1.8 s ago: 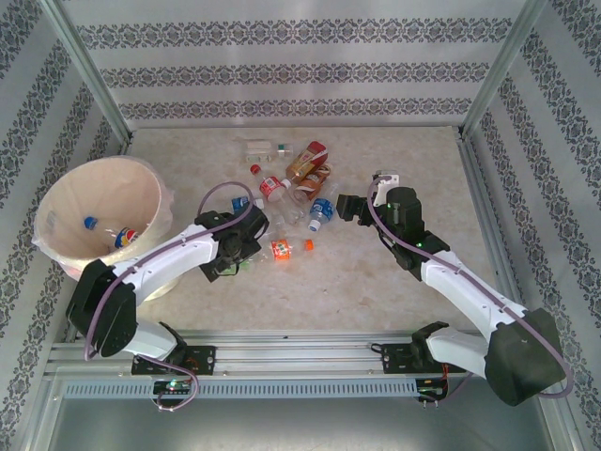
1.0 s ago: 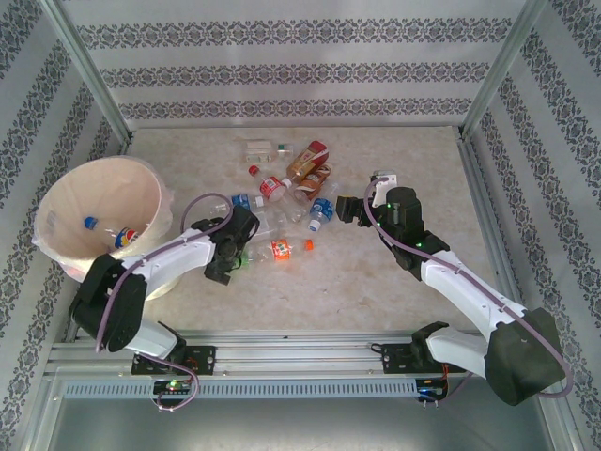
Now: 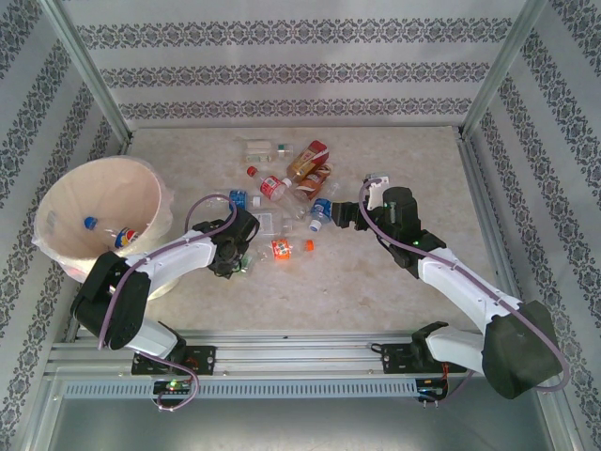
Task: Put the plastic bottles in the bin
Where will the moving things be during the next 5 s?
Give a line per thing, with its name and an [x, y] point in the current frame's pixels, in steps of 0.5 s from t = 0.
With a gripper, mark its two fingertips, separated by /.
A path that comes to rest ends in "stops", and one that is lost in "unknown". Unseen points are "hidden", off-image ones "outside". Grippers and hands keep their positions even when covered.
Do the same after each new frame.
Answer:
clear bottle with green label: [233, 256] [232, 228] [214, 175] [189, 127] hidden hidden [103, 244] hidden hidden hidden [101, 245]
robot's left gripper: [229, 260]/[237, 244] [231, 237]/[241, 223] [229, 181]/[244, 172] [159, 137]/[177, 128] [85, 178]/[102, 168] [58, 220]/[76, 207] [50, 237]/[78, 215] [64, 223]/[99, 192] [165, 166]/[199, 147] [223, 158]/[253, 144] [222, 158]/[252, 144]
robot's right gripper: [337, 199]/[367, 195] [318, 215]/[346, 201] [322, 207]/[352, 193] [325, 203]/[356, 191] [323, 200]/[354, 188] [322, 197]/[353, 185] [322, 197]/[353, 185] [325, 193]/[357, 186] [338, 191]/[369, 196] [323, 190]/[351, 199] [319, 200]/[343, 211]

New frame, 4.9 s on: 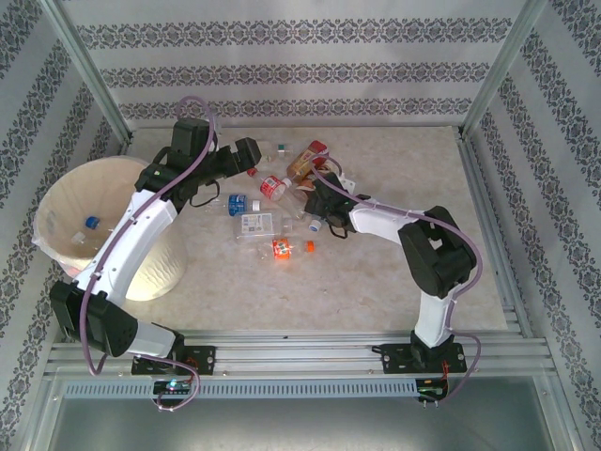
clear bottle with blue label: [324, 205] [327, 204] [331, 204] [326, 196] [316, 182] [306, 183] [294, 184] [272, 183] [236, 170] hidden hidden
robot's left gripper: [222, 156]/[252, 143] [221, 158]/[252, 144] [226, 163]/[256, 149] [249, 165]/[274, 152] [284, 163]/[300, 151] [303, 166]/[316, 157] [298, 165]/[308, 158] [269, 158]/[283, 152] [212, 137]/[230, 131] [114, 133]/[140, 126] [56, 176]/[78, 164]
robot's right gripper: [317, 199]/[341, 210] [319, 205]/[343, 216] [329, 213]/[346, 218] [324, 199]/[342, 201] [304, 192]/[320, 189] [289, 189]/[303, 184] [287, 199]/[308, 189] [321, 189]/[348, 181] [335, 175]/[366, 174] [336, 174]/[367, 176] [340, 168]/[369, 175]

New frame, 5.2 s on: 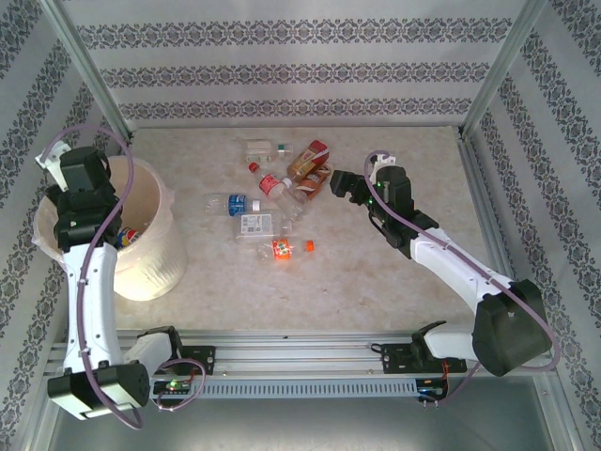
robot's left gripper: [51, 185]/[70, 170] [59, 189]/[85, 162] [65, 174]/[92, 141] [125, 163]/[153, 133] [189, 156]/[218, 130] [171, 162]/[196, 132] [156, 156]/[184, 126] [225, 158]/[253, 134] [225, 193]/[242, 165] [218, 210]/[231, 183] [218, 198]/[225, 181]
robot's right gripper: [340, 168]/[369, 175] [341, 167]/[370, 173] [343, 171]/[373, 177] [345, 171]/[374, 179] [352, 173]/[381, 182] [357, 178]/[386, 187] [355, 180]/[384, 189] [356, 180]/[384, 189] [357, 183]/[386, 190] [356, 187]/[386, 193] [357, 190]/[388, 196]

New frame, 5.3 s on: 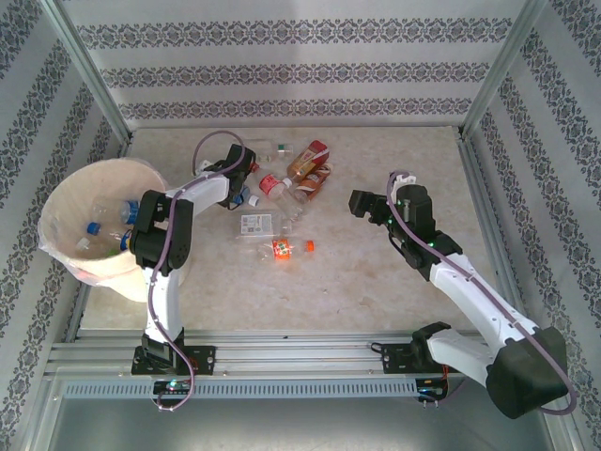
clear bottle with blue label: [233, 191] [234, 156] [225, 141] [158, 152] [120, 180] [124, 212] [136, 229] [136, 231] hidden hidden hidden
bottle with orange label and cap: [285, 249] [285, 249] [285, 249] [285, 249] [285, 249] [285, 249] [285, 249] [284, 250] [284, 253] [283, 255] [293, 227]
robot's left gripper: [219, 189]/[227, 173] [220, 152]/[228, 136] [210, 131]/[222, 116] [131, 127]/[149, 112] [70, 176]/[90, 159] [92, 200]/[113, 185] [121, 188]/[157, 167] [182, 166]/[218, 153] [195, 157]/[229, 141] [202, 159]/[234, 143] [209, 162]/[241, 146]
robot's right gripper: [359, 189]/[389, 195] [357, 185]/[387, 190] [339, 183]/[369, 184] [333, 174]/[363, 175] [332, 170]/[363, 172] [333, 170]/[363, 173] [334, 169]/[364, 173] [309, 194]/[335, 186] [289, 251]/[297, 225] [288, 264]/[289, 240] [292, 259]/[294, 243]

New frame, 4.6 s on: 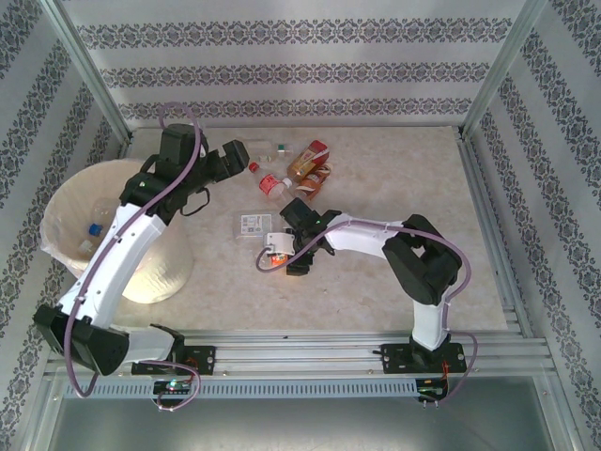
bottle with orange label and cap: [283, 256] [295, 220] [300, 187] [295, 168] [286, 167] [272, 165] hidden hidden hidden hidden hidden
robot's left gripper: [205, 160]/[237, 144] [210, 162]/[242, 146] [250, 160]/[274, 152] [271, 159]/[293, 152] [283, 153]/[295, 149] [270, 146]/[283, 142] [188, 128]/[210, 122] [93, 145]/[120, 133] [47, 202]/[69, 186] [37, 230]/[64, 204] [43, 214]/[78, 181]
robot's right gripper: [289, 264]/[289, 242] [294, 251]/[298, 235] [300, 194]/[312, 185] [283, 181]/[294, 174] [274, 182]/[285, 174] [280, 184]/[301, 167] [319, 158]/[345, 157] [324, 157]/[351, 158] [321, 155]/[348, 157] stops

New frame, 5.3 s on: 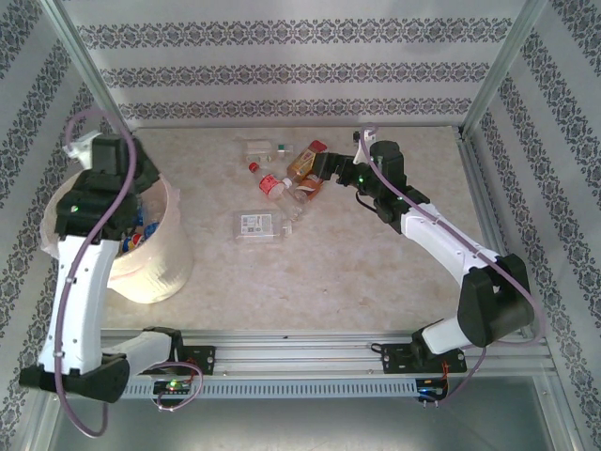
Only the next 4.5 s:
clear square bottle with white label: [262, 225] [262, 225] [262, 225] [264, 226] [276, 235] [287, 244] [295, 248] [295, 246] [295, 230] [281, 189]
robot's left gripper: [91, 182]/[129, 155] [204, 152]/[243, 141] [249, 180]/[282, 174] [240, 207]/[268, 195] [268, 226]/[295, 217] [277, 233]/[307, 242] [278, 239]/[306, 254] [281, 238]/[303, 251] [283, 225]/[306, 238] [260, 191]/[288, 196]
robot's right gripper: [317, 152]/[343, 156] [326, 154]/[352, 159] [357, 167]/[385, 176] [360, 169]/[387, 179] [354, 171]/[380, 182] [352, 170]/[378, 180] [352, 170]/[378, 181] [351, 170]/[378, 180] [347, 171]/[373, 179] [322, 170]/[349, 169]

